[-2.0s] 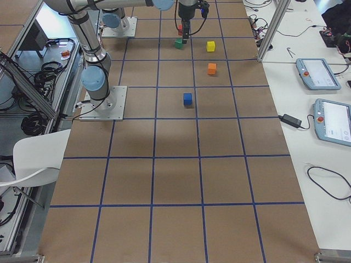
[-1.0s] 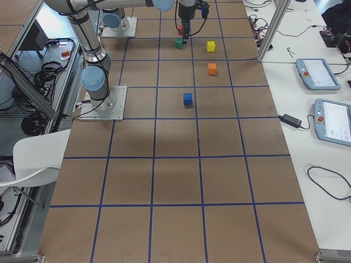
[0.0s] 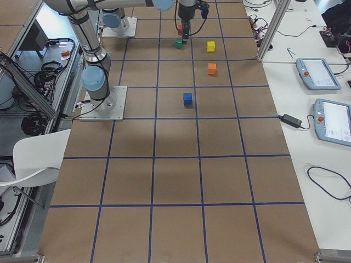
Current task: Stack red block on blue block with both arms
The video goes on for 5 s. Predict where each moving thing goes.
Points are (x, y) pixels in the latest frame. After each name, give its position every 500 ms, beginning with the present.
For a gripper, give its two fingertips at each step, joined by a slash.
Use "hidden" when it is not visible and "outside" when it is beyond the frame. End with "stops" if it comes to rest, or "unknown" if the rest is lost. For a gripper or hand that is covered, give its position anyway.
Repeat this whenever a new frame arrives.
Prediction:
red block: (182, 30) (182, 30) (182, 30) (182, 30) (182, 30) (184, 29) (186, 27) (188, 32) (190, 40) (192, 49) (194, 58)
robot's left gripper: outside outside outside (182, 11)/(182, 18) (180, 22)/(179, 28) (180, 27)/(179, 33) (184, 26)/(183, 30) (189, 27)/(189, 31) (192, 38)/(192, 42) (190, 49)/(191, 54) (191, 52)/(192, 58)

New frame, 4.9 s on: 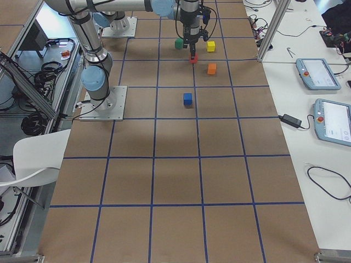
robot's left gripper: (191, 53)/(192, 58) (195, 41)/(196, 49) (198, 9)/(198, 16) outside outside stops
robot's right gripper: (185, 36)/(185, 48) (185, 37)/(185, 48) (187, 39)/(187, 51) (195, 40)/(196, 51) (193, 41)/(195, 51) (193, 44)/(196, 53) (192, 47)/(195, 56) (192, 50)/(195, 59) (192, 53)/(194, 61) (192, 55)/(194, 60) (197, 48)/(198, 54)

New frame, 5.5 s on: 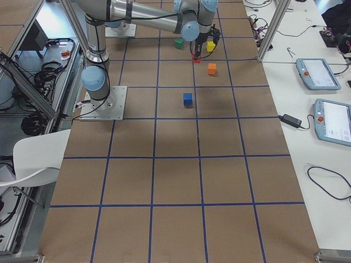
red block: (196, 58) (193, 72) (191, 84) (190, 88) (189, 92) stops
robot's right gripper: (196, 53)/(195, 59) (194, 68)/(193, 75) (191, 80)/(191, 87) (191, 86)/(192, 93) (189, 88)/(189, 95) (188, 89)/(189, 96) (188, 89)/(188, 96) (187, 88)/(188, 97) (187, 82)/(188, 93) (188, 64)/(190, 76) (188, 45)/(190, 56)

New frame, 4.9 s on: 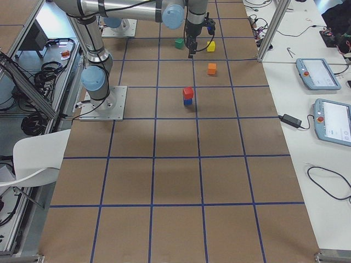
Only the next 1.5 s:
robot's right gripper: (188, 47)/(190, 58) (186, 40)/(189, 51) (186, 37)/(189, 48) (186, 37)/(189, 47)

